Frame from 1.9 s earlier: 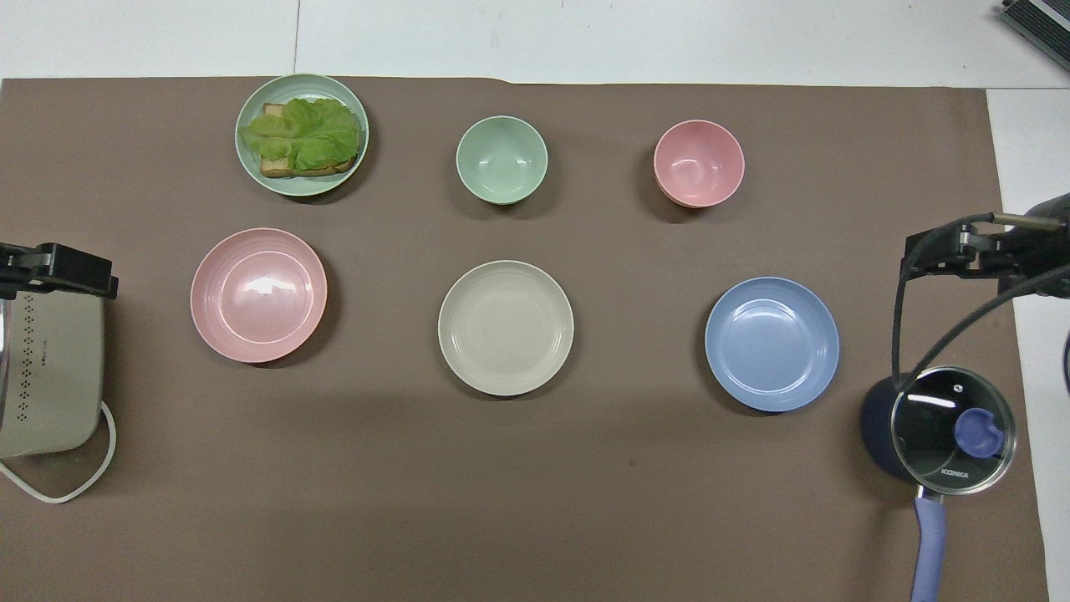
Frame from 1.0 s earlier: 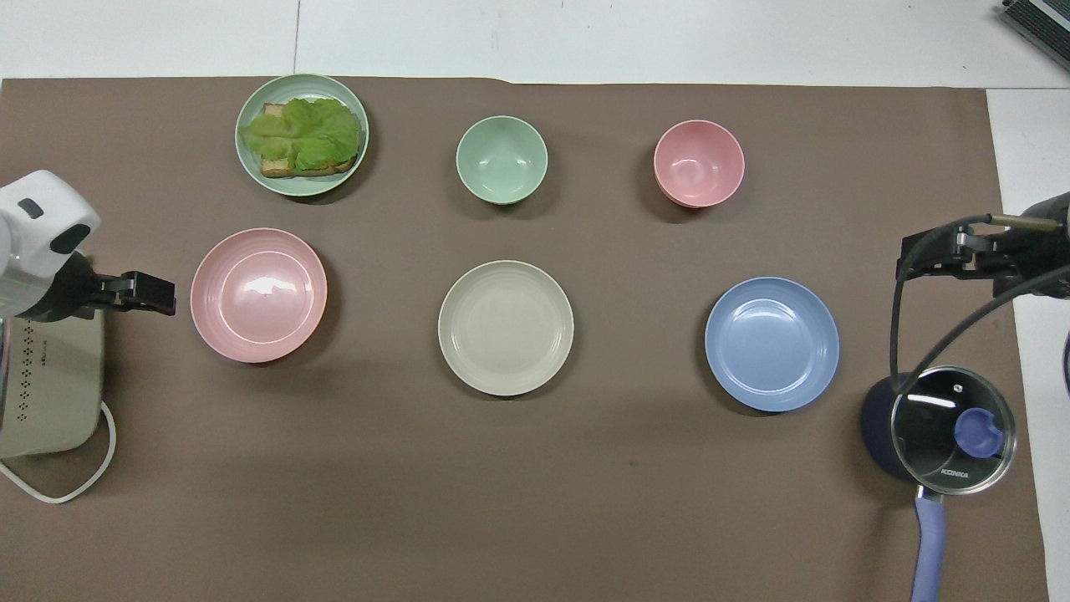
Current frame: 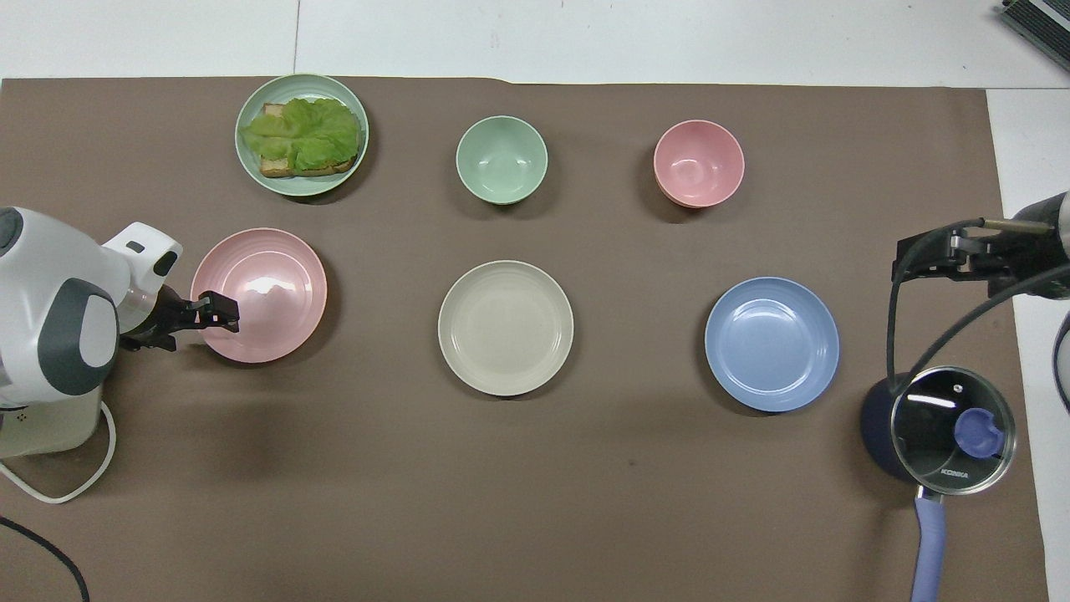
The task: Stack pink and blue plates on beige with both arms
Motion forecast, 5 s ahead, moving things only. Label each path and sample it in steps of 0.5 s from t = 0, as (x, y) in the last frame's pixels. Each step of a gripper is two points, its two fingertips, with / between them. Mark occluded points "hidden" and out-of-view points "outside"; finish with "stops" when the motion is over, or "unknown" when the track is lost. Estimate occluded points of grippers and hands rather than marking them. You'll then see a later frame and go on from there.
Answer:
pink plate: (259, 294) (260, 295) (270, 304) (314, 276) (437, 299) (497, 320) (507, 324) stops
robot's left gripper: (229, 322)/(171, 340) (216, 333)/(188, 342) (200, 331)/(197, 333) (222, 296)/(219, 298) (380, 319)/(377, 320) (437, 325)/(425, 329) (423, 299)/(367, 318) (295, 269)/(232, 279) (178, 263)/(100, 265) (135, 249)/(48, 248) (138, 242)/(51, 245)
robot's right gripper: (988, 284)/(898, 270) (990, 284)/(899, 271) (991, 284)/(901, 271) (991, 284)/(901, 271) (995, 285)/(904, 273) (995, 283)/(904, 271) (992, 279)/(902, 267) (926, 278)/(851, 274) (880, 311)/(821, 304) (848, 328)/(803, 320) (844, 337)/(802, 331)

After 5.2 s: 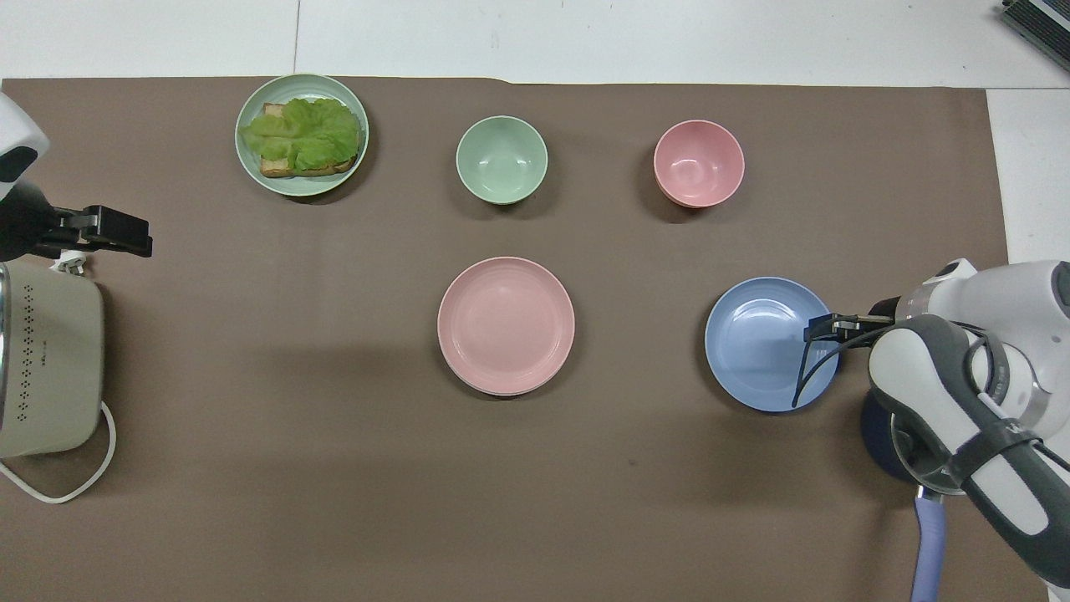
blue plate: (771, 343) (766, 338) (762, 318) (677, 303) (575, 304) (530, 313) (515, 320) (507, 328) stops
robot's left gripper: (138, 244)/(52, 247) (137, 245)/(50, 249) (131, 245)/(44, 249) (131, 245)/(44, 249) (131, 245)/(44, 249) (131, 245)/(44, 250) (131, 246)/(44, 250) (143, 254)/(57, 256) stops
robot's right gripper: (846, 339)/(805, 333) (825, 341)/(821, 340) (831, 320)/(828, 320) (741, 303)/(738, 303) (640, 309)/(637, 309) (592, 321)/(589, 320) (587, 322)/(584, 322) (576, 333)/(569, 332) (599, 329)/(558, 325) (701, 297)/(640, 289) (853, 281)/(779, 273)

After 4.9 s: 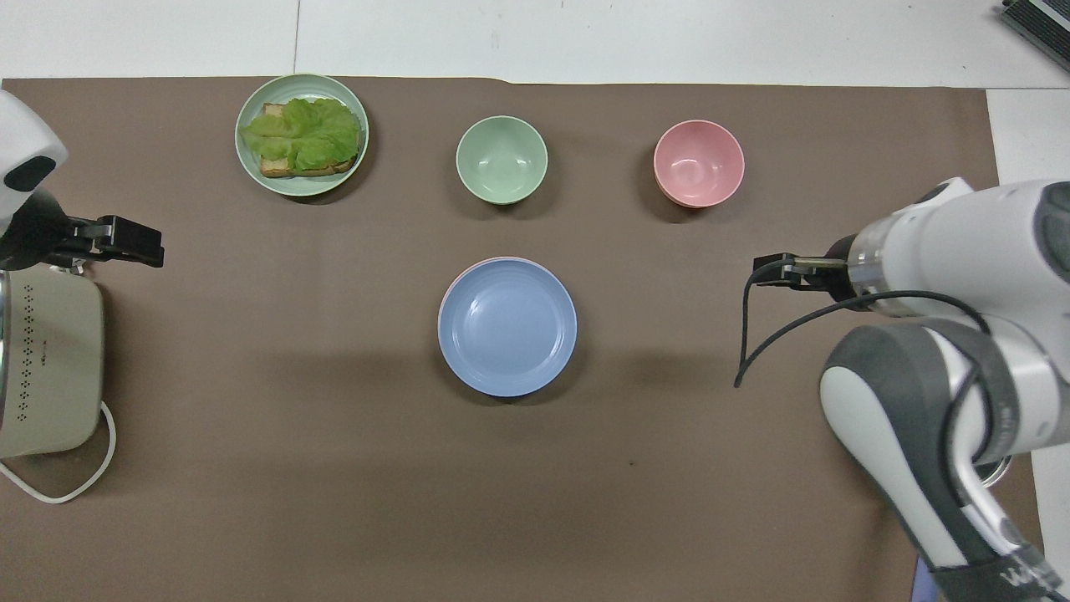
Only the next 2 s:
robot's right gripper: (831, 284)/(760, 276) (975, 274)/(887, 261) (1003, 299)/(908, 286) stops

